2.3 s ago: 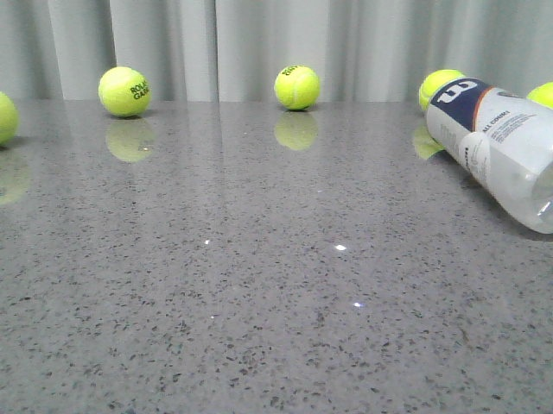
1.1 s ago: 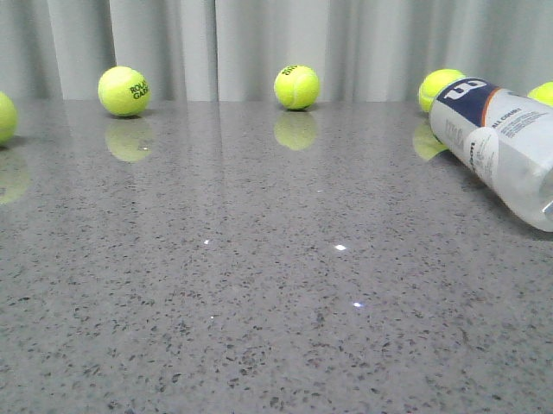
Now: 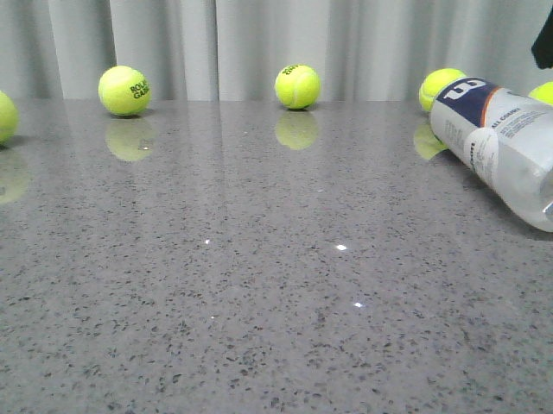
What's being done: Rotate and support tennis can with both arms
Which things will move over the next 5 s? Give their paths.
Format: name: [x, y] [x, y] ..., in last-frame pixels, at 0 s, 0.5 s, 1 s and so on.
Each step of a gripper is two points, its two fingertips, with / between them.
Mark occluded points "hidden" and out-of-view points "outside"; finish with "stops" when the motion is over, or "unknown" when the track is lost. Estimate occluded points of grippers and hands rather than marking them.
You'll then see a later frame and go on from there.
white and blue tennis can: [505, 148] [466, 111] [427, 75] [389, 39] [358, 83] [328, 126] [315, 143] [314, 141] [311, 138] [313, 143] [315, 147]
robot's right gripper: outside [476, 128]/[551, 144] [463, 105]/[523, 118] [342, 35]/[378, 24] [299, 141]/[303, 107] [302, 167]/[298, 131] [302, 171]/[298, 128] [310, 114]/[305, 70] outside outside outside

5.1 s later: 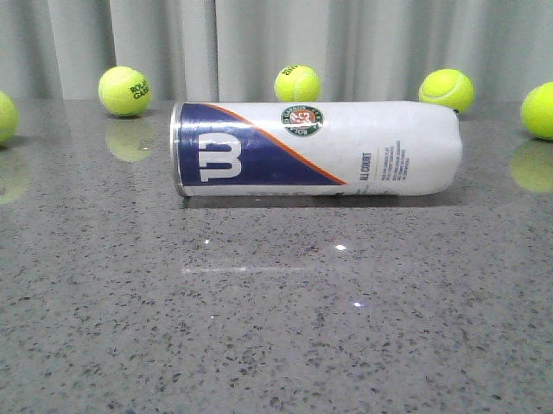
white and blue tennis can: [315, 148] [320, 160] [322, 167] [322, 167] [322, 166] [323, 166] [325, 156] [324, 121] [291, 45] [238, 0] [186, 39]
robot's left gripper: outside outside outside outside outside [84, 105]/[110, 52] [188, 131]/[205, 77] [205, 82]/[206, 77] outside outside outside

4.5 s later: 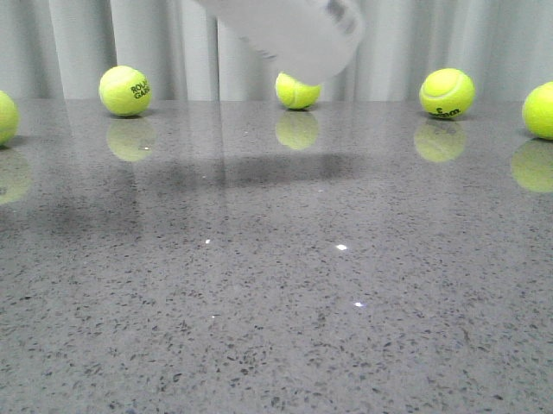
white and blue tennis can: [238, 0] [186, 39] [157, 60] [160, 60] [183, 55] [195, 52] stops

